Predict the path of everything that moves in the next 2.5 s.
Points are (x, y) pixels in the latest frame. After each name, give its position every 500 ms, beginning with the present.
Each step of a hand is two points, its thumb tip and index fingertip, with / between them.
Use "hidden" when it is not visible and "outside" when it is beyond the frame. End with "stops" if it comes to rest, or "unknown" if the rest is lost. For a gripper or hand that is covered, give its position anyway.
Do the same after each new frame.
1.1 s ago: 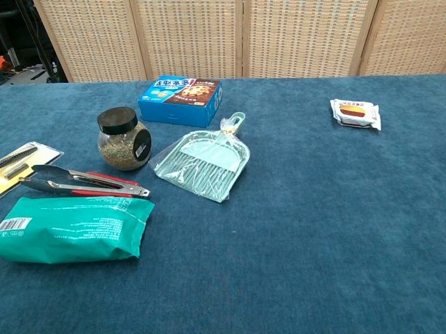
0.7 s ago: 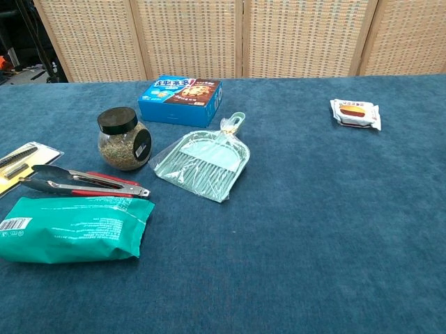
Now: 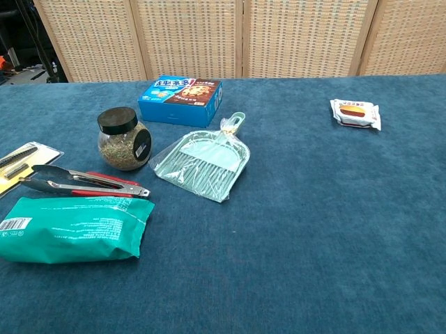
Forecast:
robot hand: outside outside (0, 133)/(44, 100) (0, 164)/(65, 144) (4, 162)/(59, 149) (25, 181)/(74, 170)

